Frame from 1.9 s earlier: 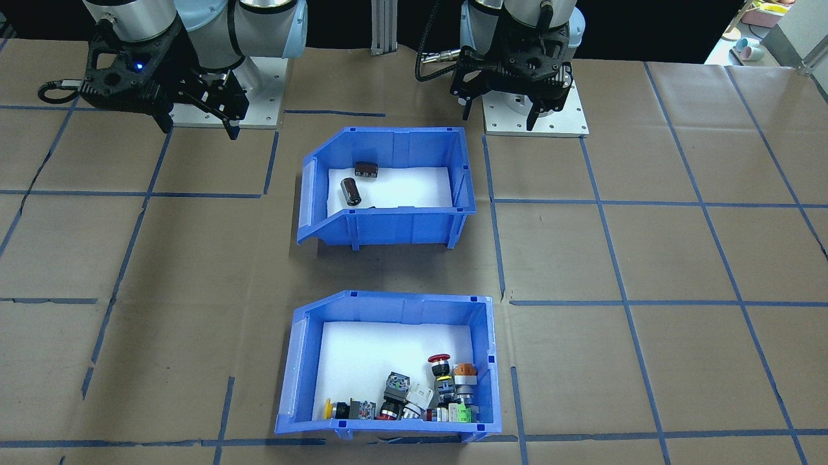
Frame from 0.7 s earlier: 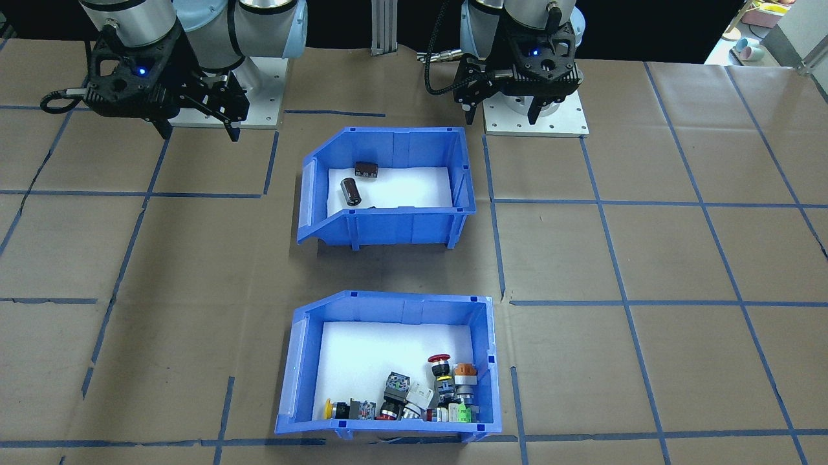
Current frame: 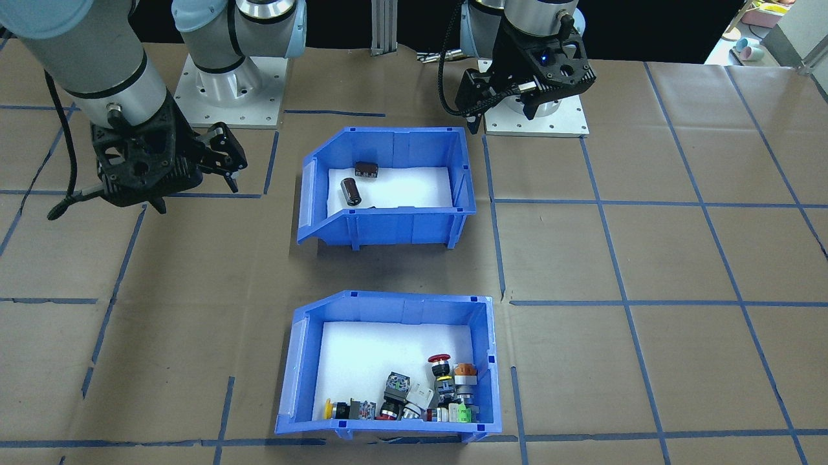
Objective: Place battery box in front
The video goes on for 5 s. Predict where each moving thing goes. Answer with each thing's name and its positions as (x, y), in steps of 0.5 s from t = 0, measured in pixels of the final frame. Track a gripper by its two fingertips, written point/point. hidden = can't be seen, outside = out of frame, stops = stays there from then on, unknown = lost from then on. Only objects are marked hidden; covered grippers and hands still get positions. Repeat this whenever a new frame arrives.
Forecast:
blue bin with dark batteries: (387, 187) (387, 187) (387, 187) (387, 187) (387, 187) (387, 187) (387, 186) (388, 184) (390, 188) (396, 234) (402, 280)
blue bin with colourful push buttons: (389, 366) (389, 366) (389, 366) (389, 366) (389, 366) (389, 366) (389, 366) (365, 372) (319, 376) (242, 341) (164, 306)
left gripper: (163, 213)/(235, 191) (202, 269)/(243, 242) (271, 304)/(290, 276) (364, 320)/(370, 295) (411, 329)/(411, 308) (416, 329)/(416, 314) (421, 330)/(421, 320) (392, 335)/(392, 327) (336, 335)/(336, 326) (248, 298)/(249, 290) (159, 261)/(162, 253)
right gripper: (474, 133)/(529, 119) (463, 142)/(502, 117) (445, 144)/(470, 115) (421, 139)/(434, 112) (406, 137)/(413, 114) (401, 136)/(406, 120) (397, 136)/(400, 126) (395, 138)/(397, 130) (395, 147)/(398, 139) (399, 185)/(402, 178) (403, 224)/(406, 216)

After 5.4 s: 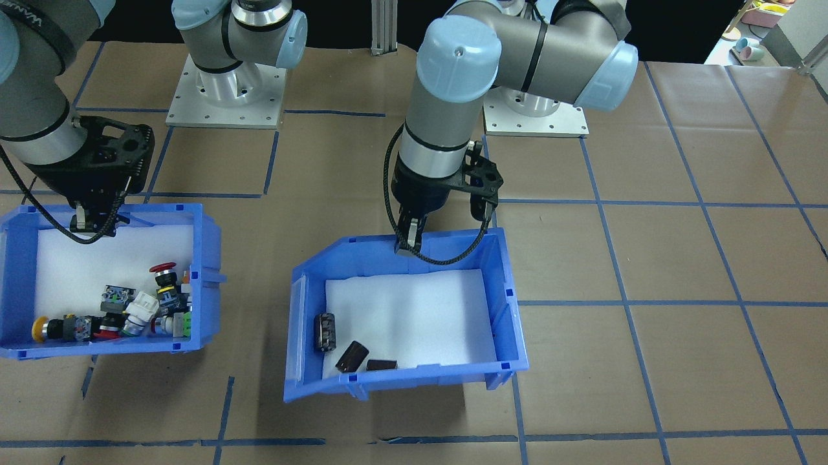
blue bin with dark batteries: (406, 315) (381, 363) (363, 398) stops
blue bin with colourful push buttons: (106, 280) (114, 248) (123, 221) (134, 212) (144, 203) (175, 197) (207, 190) (230, 189) (246, 192) (262, 195) (288, 202)
left gripper: (93, 232)/(97, 226) (111, 200)/(115, 193) (127, 174)/(131, 167) (138, 167)/(141, 160) (149, 159)/(152, 153) (178, 153)/(180, 146) (207, 146)/(210, 140) (230, 146)/(232, 139) (249, 149)/(251, 143) (267, 153)/(269, 146) (298, 160)/(298, 153)
right gripper: (406, 253)/(409, 245) (384, 304)/(387, 296) (369, 342)/(372, 332) (375, 342)/(378, 327) (381, 342)/(385, 322) (398, 261)/(425, 244) (415, 174)/(468, 161) (439, 125)/(502, 117) (467, 100)/(529, 99) (495, 76)/(557, 82) (506, 79)/(569, 87)

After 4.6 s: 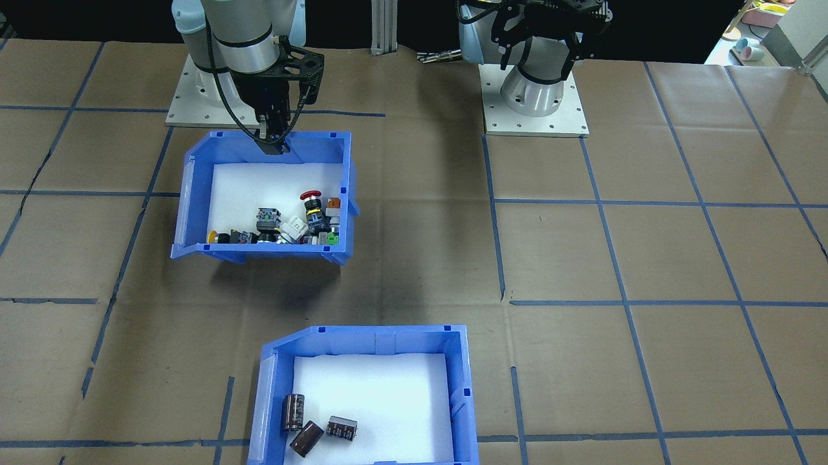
blue bin with colourful push buttons: (267, 196) (297, 205) (328, 213) (346, 219) stops
left gripper: (273, 154)/(274, 147) (308, 162)/(309, 156) (343, 171)/(344, 164) (363, 177)/(363, 169) (357, 179)/(358, 167) (351, 181)/(353, 166) (318, 181)/(329, 160) (254, 177)/(286, 150) (196, 173)/(246, 142) (168, 163)/(231, 147) (144, 155)/(217, 152)
right gripper: (503, 68)/(565, 76) (508, 83)/(570, 92) (512, 98)/(575, 107) (515, 107)/(578, 116) stops

